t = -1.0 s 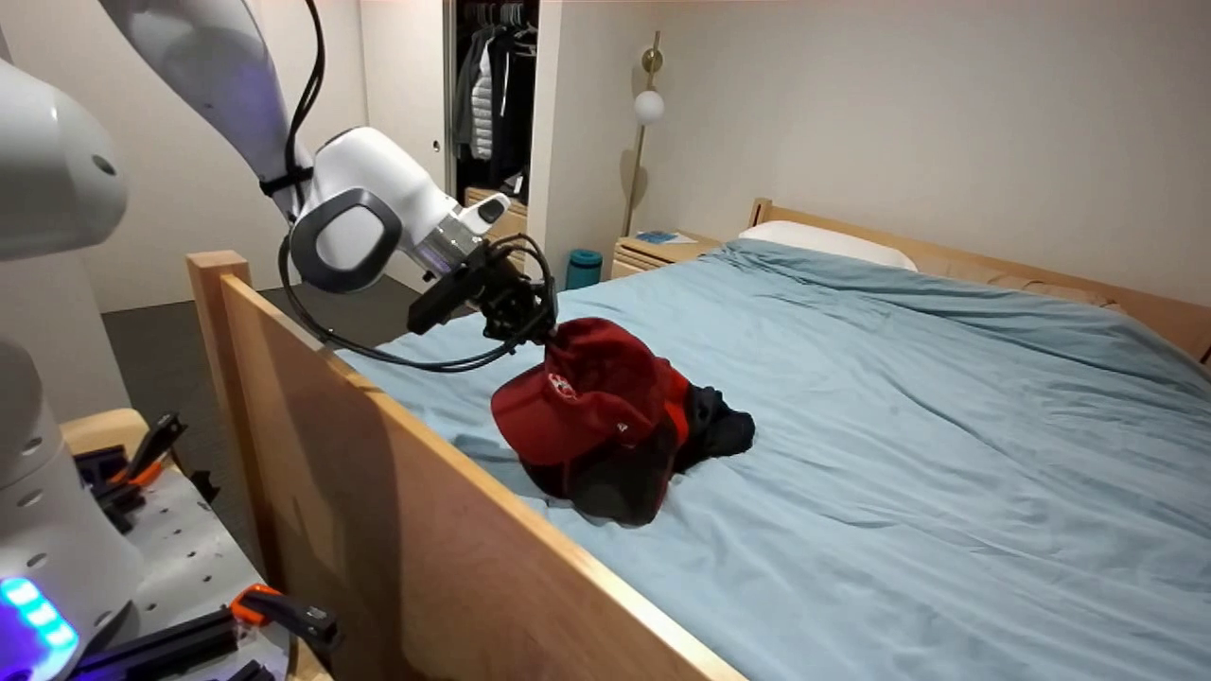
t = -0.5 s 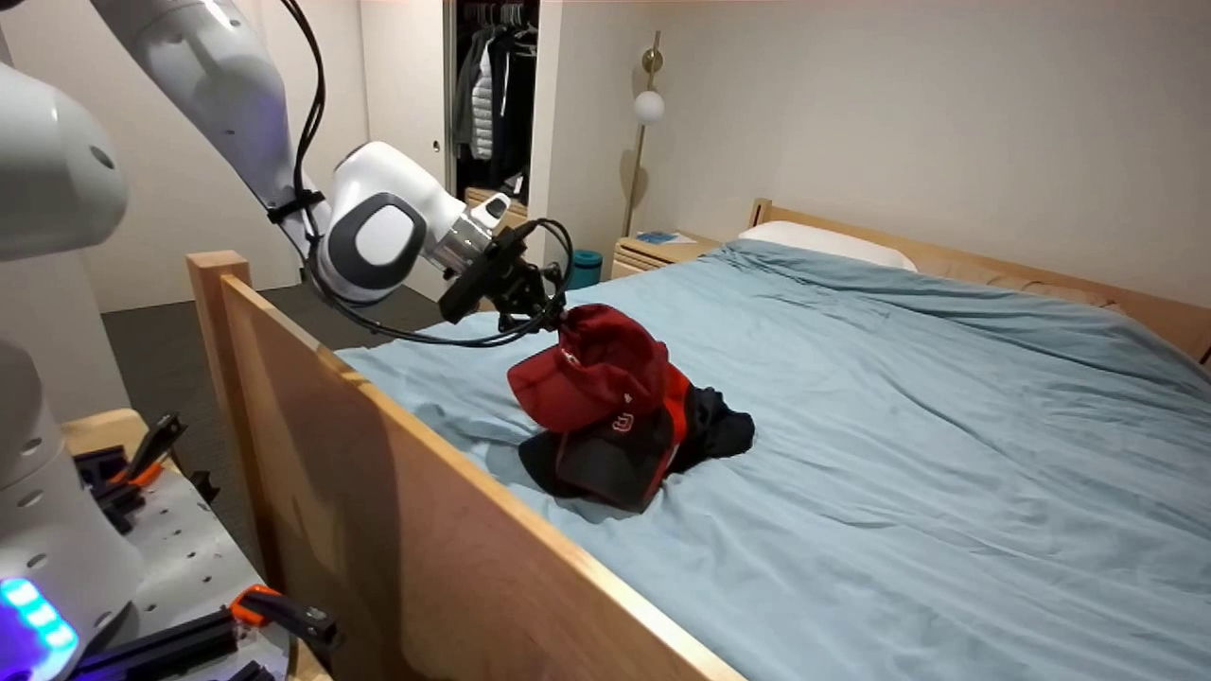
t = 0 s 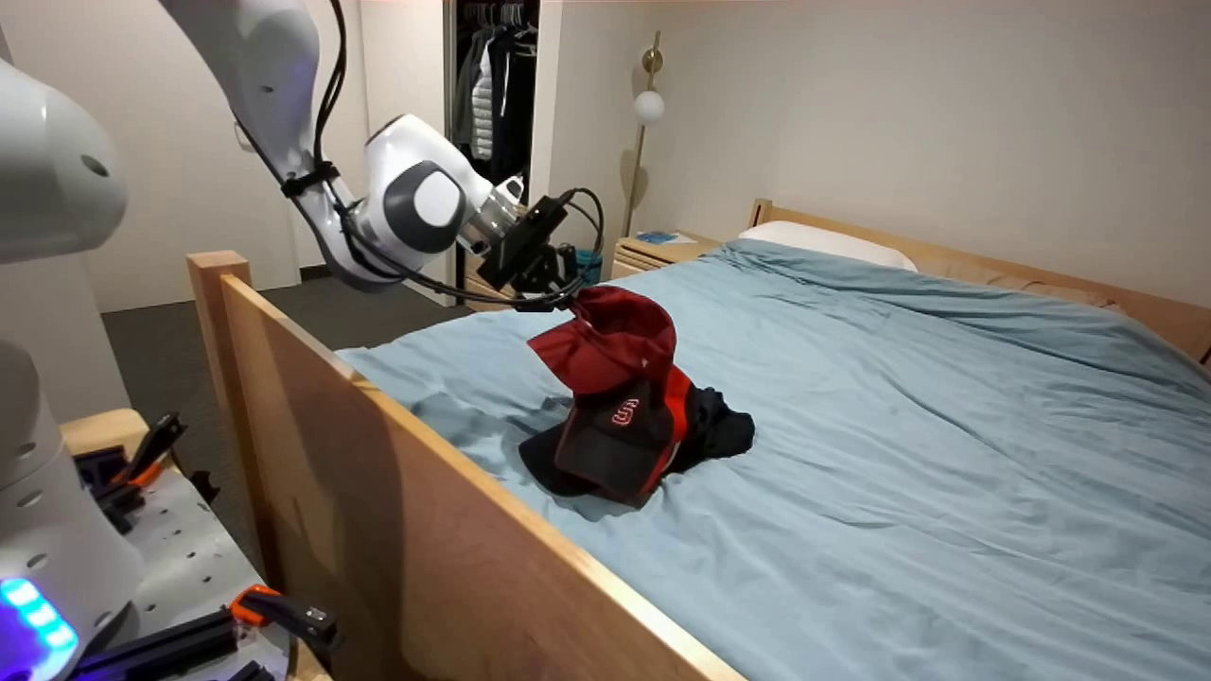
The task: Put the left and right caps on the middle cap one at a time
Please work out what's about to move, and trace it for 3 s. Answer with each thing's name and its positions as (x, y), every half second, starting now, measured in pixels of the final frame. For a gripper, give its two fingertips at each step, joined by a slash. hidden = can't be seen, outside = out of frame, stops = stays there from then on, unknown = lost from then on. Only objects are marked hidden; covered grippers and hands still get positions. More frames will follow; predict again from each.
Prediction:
dark red baseball cap: (609, 339) (638, 366) (632, 388) (624, 397) stops
gripper: (579, 310)/(577, 312) (610, 339)/(608, 341) (584, 370)/(572, 382) (584, 371)/(543, 396) (651, 298)/(592, 320) (656, 222)/(594, 237) (654, 183)/(588, 194)

